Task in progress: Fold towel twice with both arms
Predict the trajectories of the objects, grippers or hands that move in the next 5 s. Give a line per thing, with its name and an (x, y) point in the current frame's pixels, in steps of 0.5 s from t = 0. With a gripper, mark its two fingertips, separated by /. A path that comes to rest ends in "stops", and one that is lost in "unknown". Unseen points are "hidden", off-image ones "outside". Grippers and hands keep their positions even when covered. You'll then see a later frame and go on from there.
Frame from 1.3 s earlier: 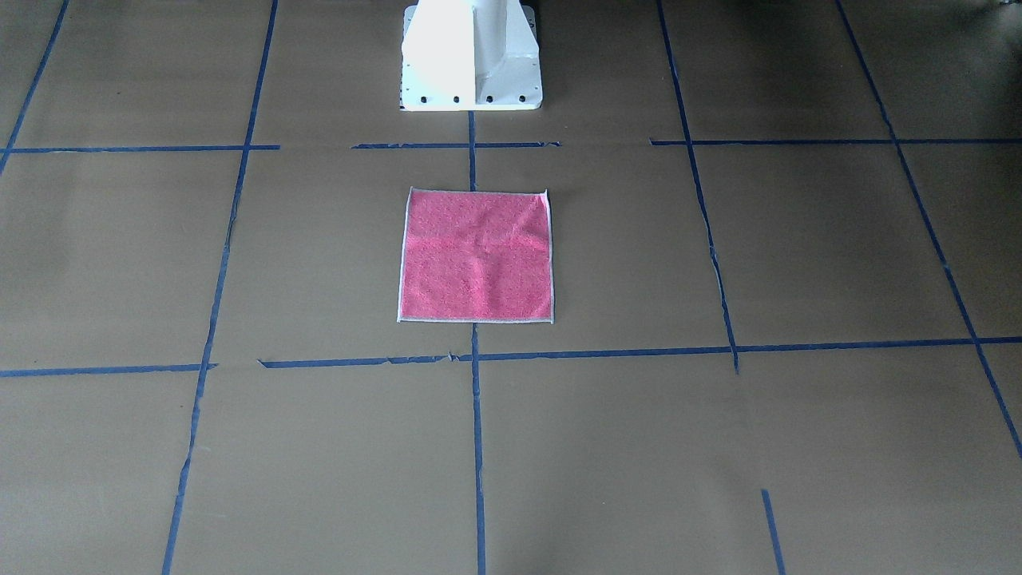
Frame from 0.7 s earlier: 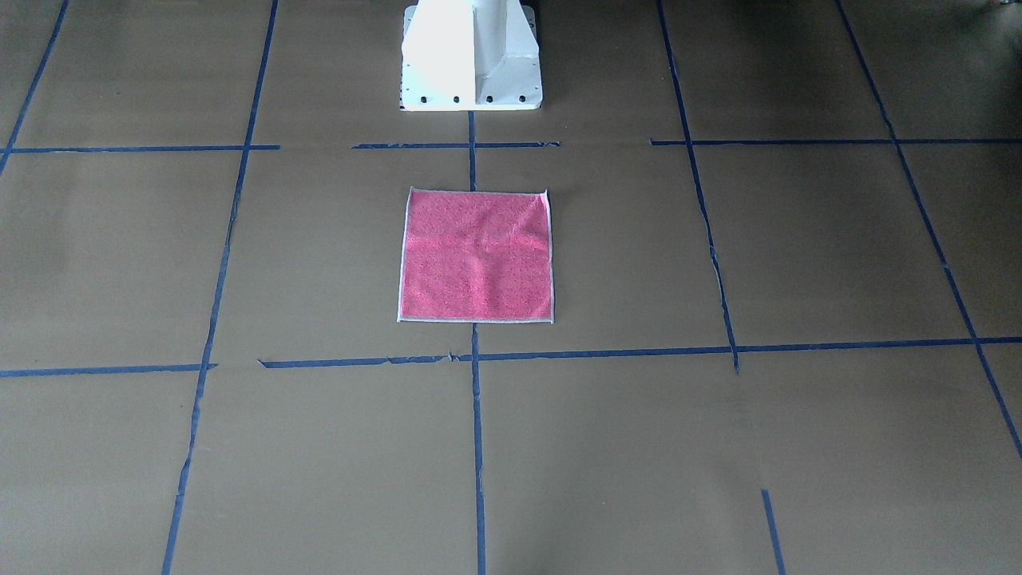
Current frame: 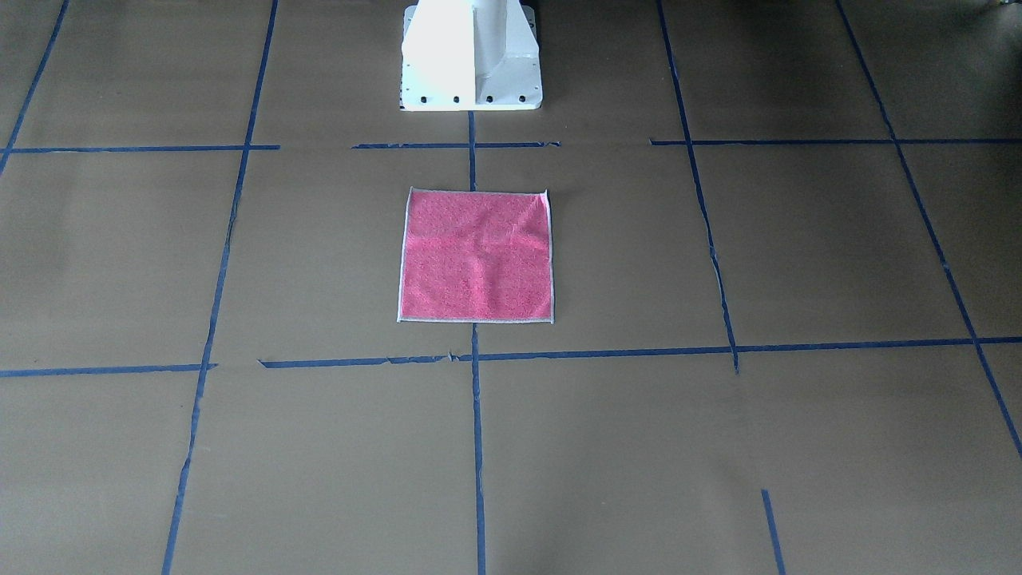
robot's left gripper: outside outside outside outside outside outside outside outside outside outside outside/(1003, 192)
robot's right gripper: outside outside outside (51, 175)/outside (221, 190)/(167, 185) (360, 172)/(311, 165) (419, 173)/(371, 160) (438, 192)/(394, 175) (434, 199)/(398, 183) (426, 198)/(407, 189) (419, 191)/(418, 191)

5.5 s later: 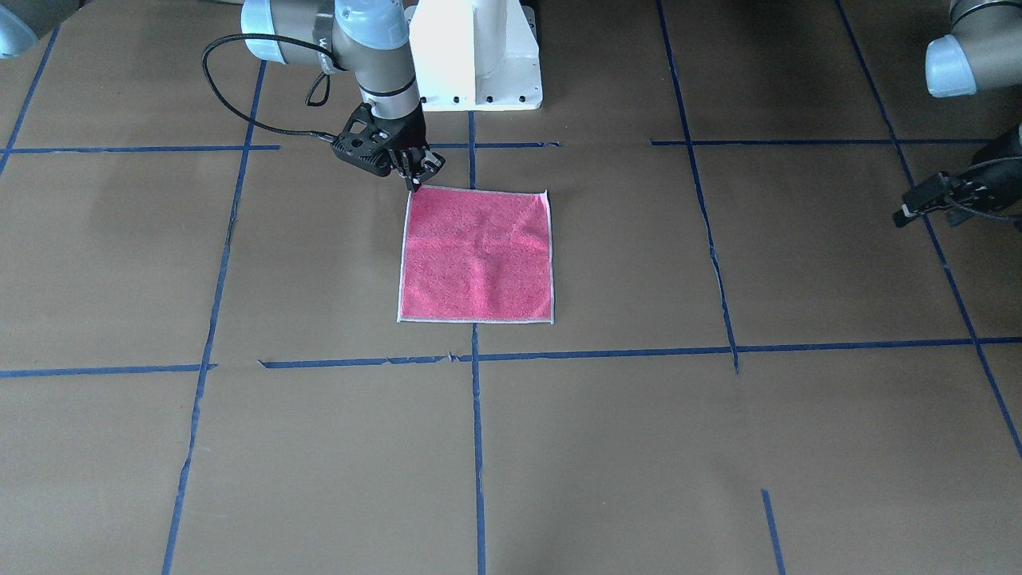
robot's left gripper: (947, 221)/(896, 222) (793, 214)/(748, 221) (641, 200)/(595, 213) (570, 182)/(529, 195) (556, 190)/(525, 200) (551, 194)/(529, 201) (552, 193)/(531, 200) (547, 192)/(533, 197) (539, 193)/(539, 193) (530, 181)/(530, 181) (520, 164)/(520, 164)
robot's right gripper: (416, 188)/(416, 188) (413, 189)/(413, 189) (411, 189)/(411, 189) (411, 190)/(410, 189) (410, 189)/(410, 189) (410, 190)/(410, 189) (410, 190)/(410, 190) (410, 190)/(410, 190) (410, 190)/(410, 190) (408, 184)/(408, 184) (399, 167)/(398, 167)

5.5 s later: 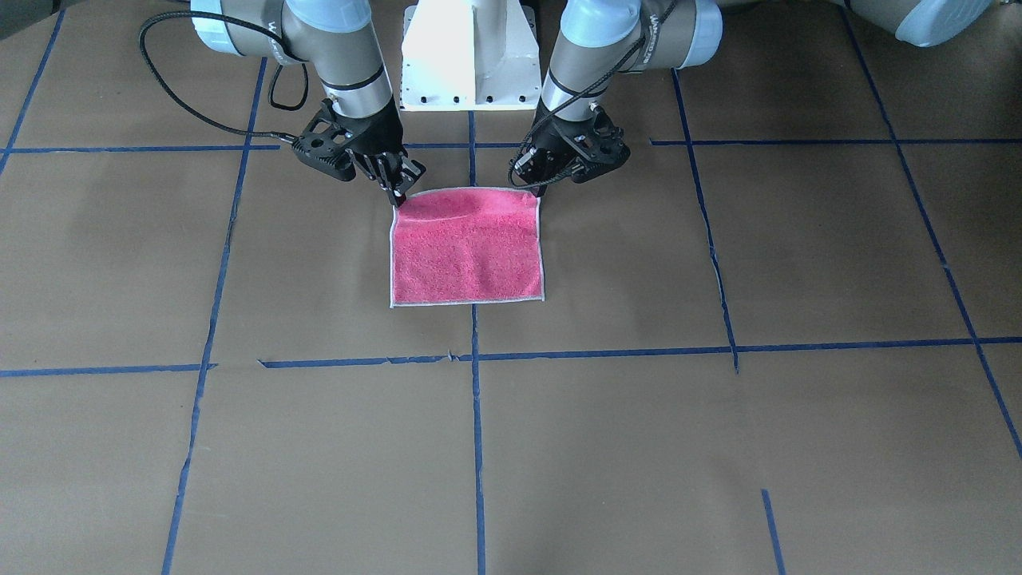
pink and grey towel: (466, 248) (467, 259) (468, 270) stops
robot's left gripper: (535, 192)/(534, 192) (538, 228)/(538, 228) (542, 252)/(542, 253) (546, 264)/(546, 264) (540, 274)/(539, 274) (546, 275)/(531, 282) (563, 264)/(529, 279) (557, 248)/(526, 264) (549, 237)/(522, 254) (542, 240)/(528, 248) (535, 243)/(534, 244)
robot's right gripper: (400, 200)/(400, 200) (402, 233)/(402, 233) (404, 251)/(404, 251) (398, 263)/(398, 263) (399, 269)/(399, 268) (416, 279)/(393, 263) (421, 264)/(377, 236) (382, 247)/(339, 218) (373, 245)/(329, 216) stops

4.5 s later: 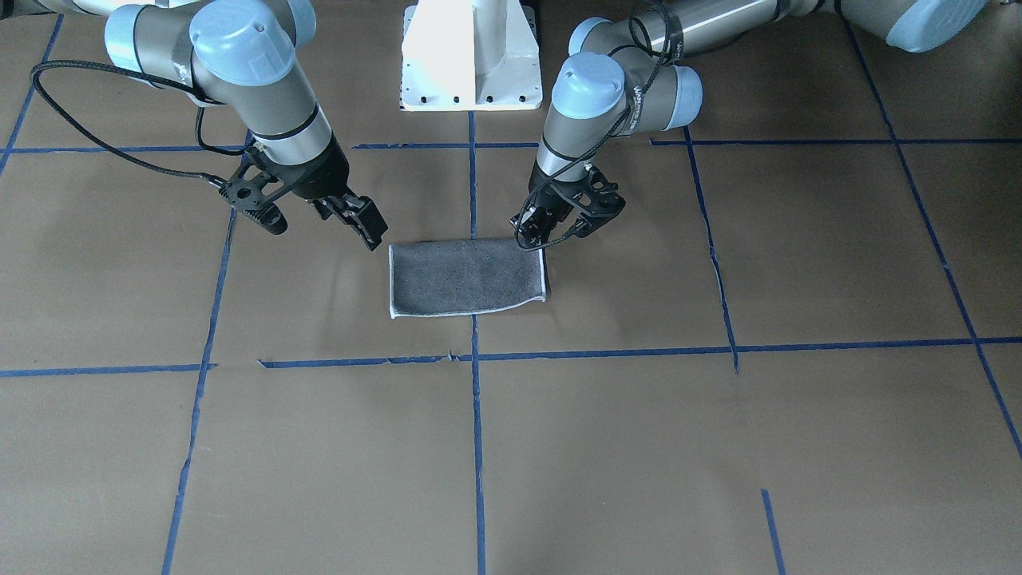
pink and grey towel: (468, 276) (469, 276) (460, 277) (446, 277) (431, 278) (417, 284) (407, 288) stops
robot's left gripper: (542, 240)/(528, 248) (535, 243)/(534, 244) (529, 246)/(528, 246) (467, 252)/(466, 252) (417, 245)/(416, 245) (391, 253)/(390, 253) (370, 269)/(369, 270) (374, 277)/(347, 283) (418, 270)/(367, 279) (538, 263)/(489, 264) (708, 261)/(659, 253)
robot's right gripper: (375, 245)/(331, 217) (375, 245)/(331, 217) (357, 245)/(314, 216) (286, 235)/(243, 206) (255, 238)/(215, 207) (250, 235)/(209, 203) (243, 229)/(203, 198) (231, 220)/(191, 188) (218, 213)/(176, 184) (174, 212)/(120, 193) (87, 209)/(22, 200)

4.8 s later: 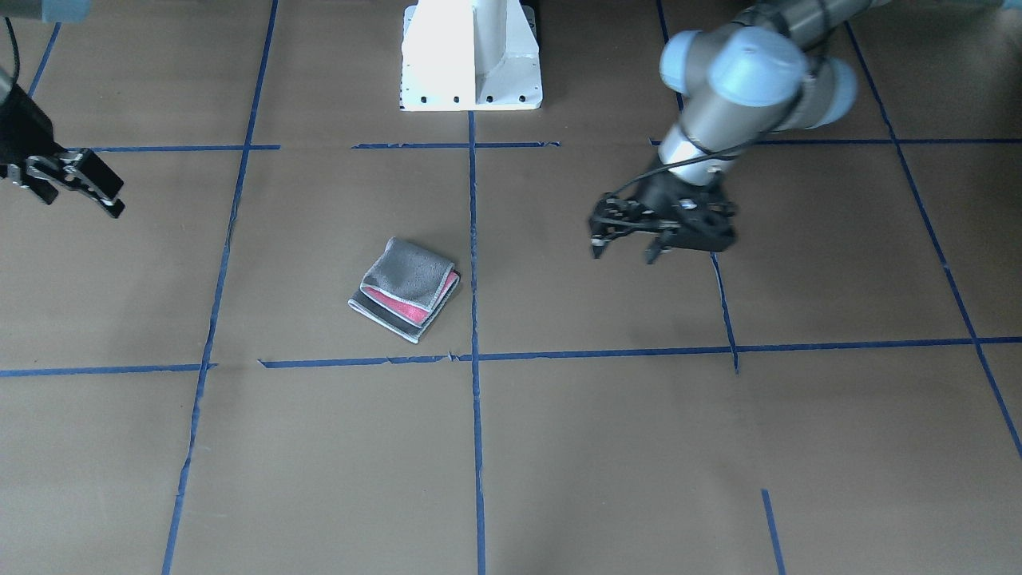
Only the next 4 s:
robot's left gripper: (645, 261)/(596, 255) (860, 256)/(801, 243) outside/(978, 207) outside outside stops
robot's right gripper: (117, 212)/(56, 200) (27, 198)/outside outside outside outside outside outside stops

